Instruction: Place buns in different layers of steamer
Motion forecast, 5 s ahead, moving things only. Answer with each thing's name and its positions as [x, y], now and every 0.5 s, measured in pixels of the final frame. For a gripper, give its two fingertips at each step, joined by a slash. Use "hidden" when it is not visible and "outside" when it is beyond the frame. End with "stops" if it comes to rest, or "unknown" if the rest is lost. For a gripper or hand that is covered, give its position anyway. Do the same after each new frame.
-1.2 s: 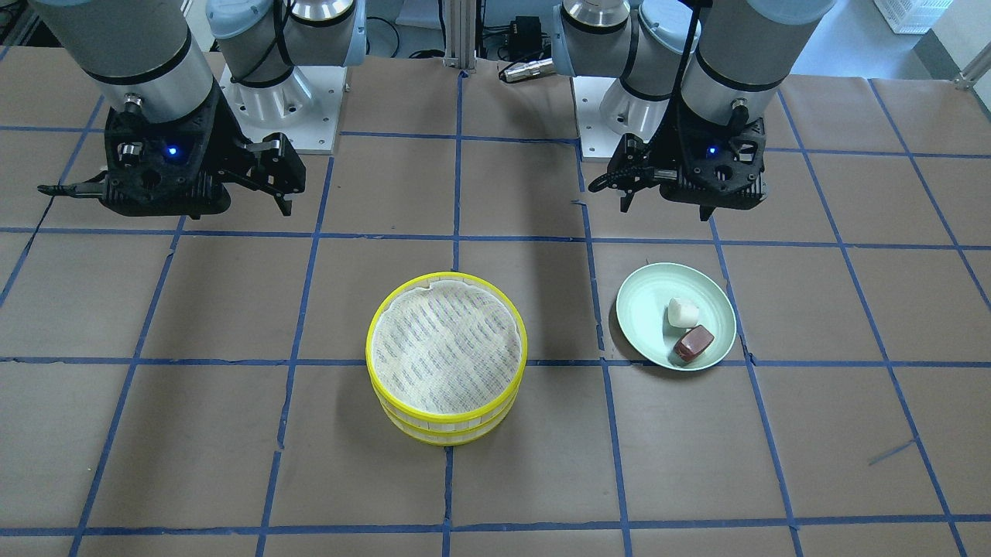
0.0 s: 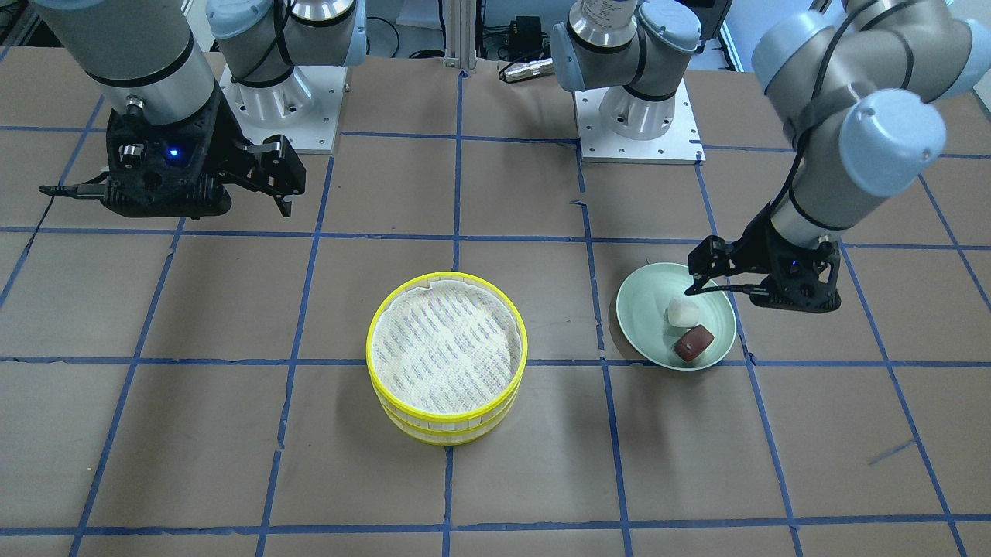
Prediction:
white bun: [680, 313] hidden hidden hidden hidden hidden [570, 295] [523, 331] [469, 376] [454, 388] [454, 388]
yellow-rimmed steamer layer: [446, 351] [446, 351] [446, 351] [446, 351] [442, 339] [437, 327] [379, 312] [296, 302] [268, 304] [292, 307] [335, 311]
robot's left gripper: [759, 287]/[697, 281] [731, 326]/[676, 321] [708, 323]/[660, 320] [691, 313]/[670, 312] [687, 295]/[684, 295] [620, 280]/[616, 280] [579, 286]/[575, 287] [523, 321]/[519, 321] [480, 342]/[462, 343] [515, 344]/[457, 343] [662, 353]/[603, 350]
robot's right gripper: [286, 213]/[203, 215] [322, 258]/[247, 257] [384, 320]/[318, 318] [399, 337]/[337, 335] [385, 340]/[352, 339] [364, 332]/[358, 332] [307, 306]/[301, 306] [188, 303]/[181, 303] [167, 310]/[160, 311] [171, 309]/[164, 309] [212, 300]/[206, 300]

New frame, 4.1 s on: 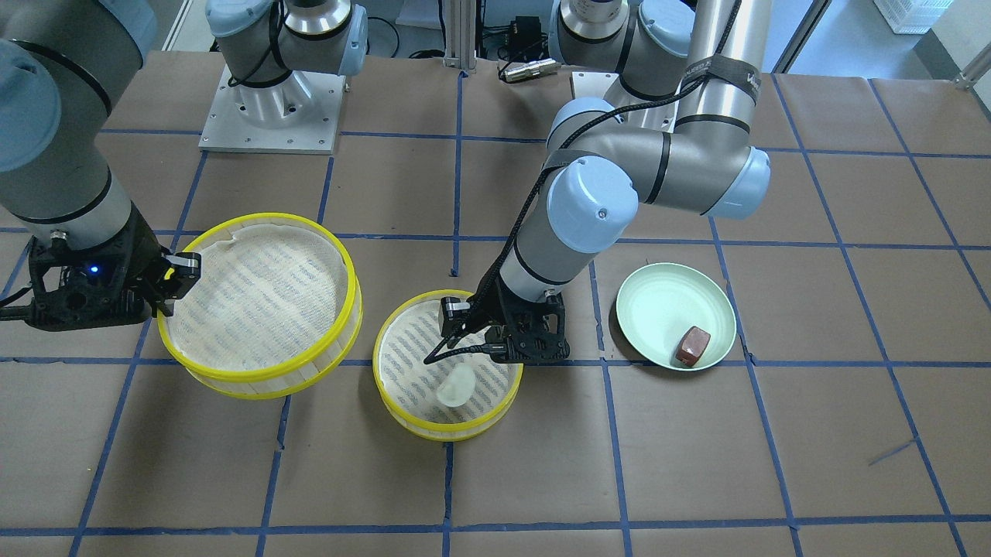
brown bun: [694, 344] [694, 344] [694, 344] [694, 344] [698, 345] [702, 347] [681, 342] [632, 331] [590, 327] [547, 323] [519, 328]
yellow-rimmed steamer layer: [260, 305] [303, 308] [347, 312] [390, 316] [415, 328] [438, 341] [451, 348] stops
robot's left gripper: [483, 342]/[452, 343] [553, 353]/[492, 350] [686, 346]/[627, 343] [717, 337]/[662, 331] [724, 347]/[671, 336] [701, 342]/[681, 338] [705, 335]/[698, 334] [604, 320]/[598, 320] [545, 312]/[539, 312] [530, 312]/[524, 311] [513, 321]/[506, 321]
robot's right gripper: [168, 310]/[161, 311] [175, 306]/[168, 307] [236, 299]/[230, 299] [307, 301]/[301, 301] [360, 323]/[355, 322] [375, 338]/[370, 338] [374, 341]/[369, 340] [373, 337]/[367, 336] [372, 335]/[366, 334] [384, 336]/[354, 332] [337, 323]/[266, 315]

